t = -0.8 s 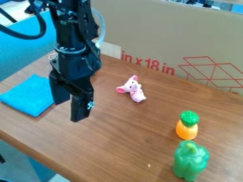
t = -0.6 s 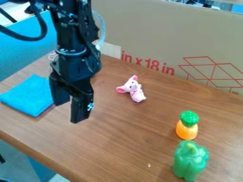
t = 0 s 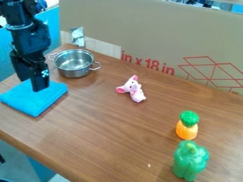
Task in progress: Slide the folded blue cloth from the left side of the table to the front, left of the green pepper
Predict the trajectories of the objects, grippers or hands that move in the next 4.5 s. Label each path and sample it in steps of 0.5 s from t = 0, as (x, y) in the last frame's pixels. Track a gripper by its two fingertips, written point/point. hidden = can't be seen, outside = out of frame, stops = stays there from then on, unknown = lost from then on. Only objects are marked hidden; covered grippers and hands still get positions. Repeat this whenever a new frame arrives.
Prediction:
folded blue cloth: (34, 94) (34, 94) (34, 94) (34, 94) (34, 95) (66, 108) (95, 124) (103, 141) (101, 150) (100, 150)
black robot gripper: (25, 79)/(39, 90) (12, 84)/(26, 95) (12, 88)/(26, 97) (17, 92)/(31, 100) (22, 95)/(37, 104) (56, 108)/(70, 120) (85, 122)/(99, 138) (90, 135)/(106, 151) (78, 135)/(94, 151) (61, 123)/(77, 141)

